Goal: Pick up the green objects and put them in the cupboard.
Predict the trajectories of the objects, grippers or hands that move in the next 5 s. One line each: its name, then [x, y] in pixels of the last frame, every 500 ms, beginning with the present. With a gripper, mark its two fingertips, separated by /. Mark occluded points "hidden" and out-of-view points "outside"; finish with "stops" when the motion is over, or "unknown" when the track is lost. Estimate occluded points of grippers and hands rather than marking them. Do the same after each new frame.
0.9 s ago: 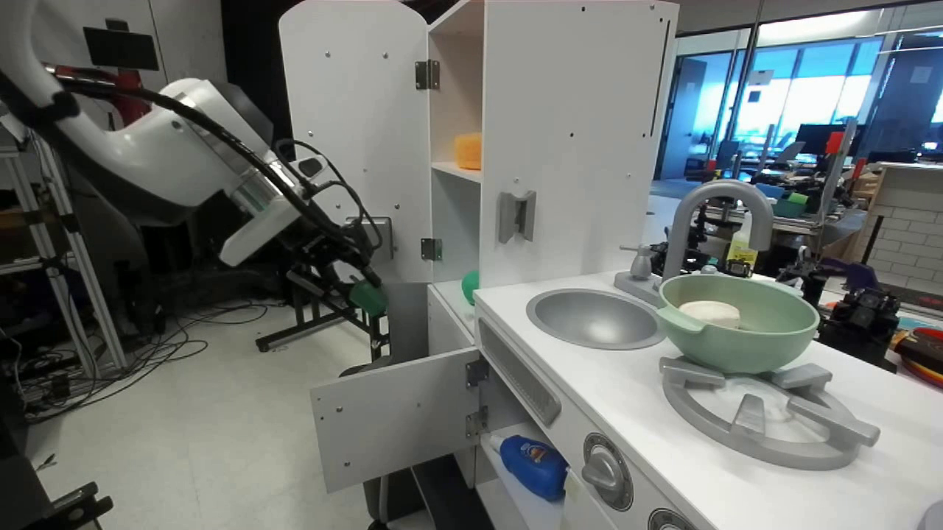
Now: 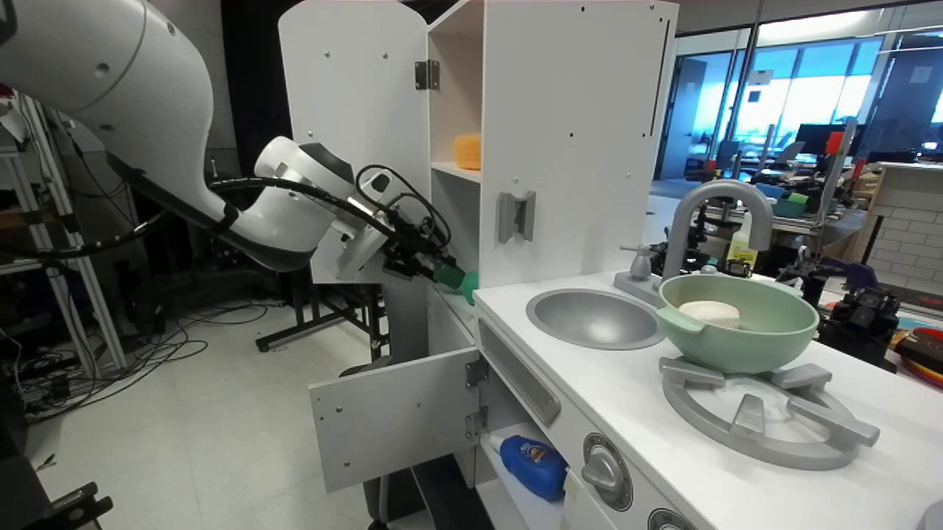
dark green block: [449, 275] [465, 270] [474, 278] stops
gripper: [452, 263]/[437, 277] [473, 262]/[459, 276] [488, 258]/[463, 282] [476, 246]/[450, 272] [453, 250]/[421, 273] [442, 220]/[402, 239] [413, 195]/[364, 207] [338, 159]/[270, 160] [259, 87]/[162, 80] [205, 34]/[76, 22] [214, 24]/[89, 38]

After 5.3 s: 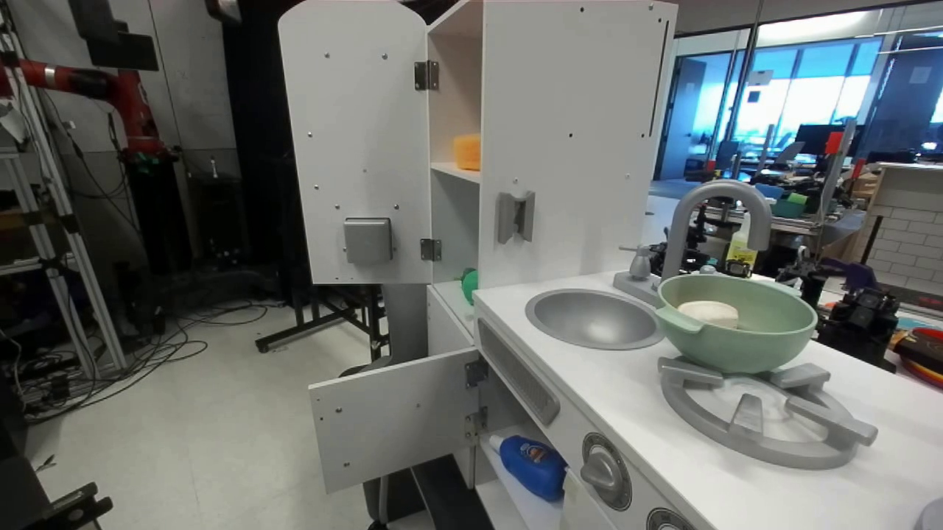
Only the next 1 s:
gripper: [224, 11]/[111, 35] outside/[43, 8] outside/[33, 10]

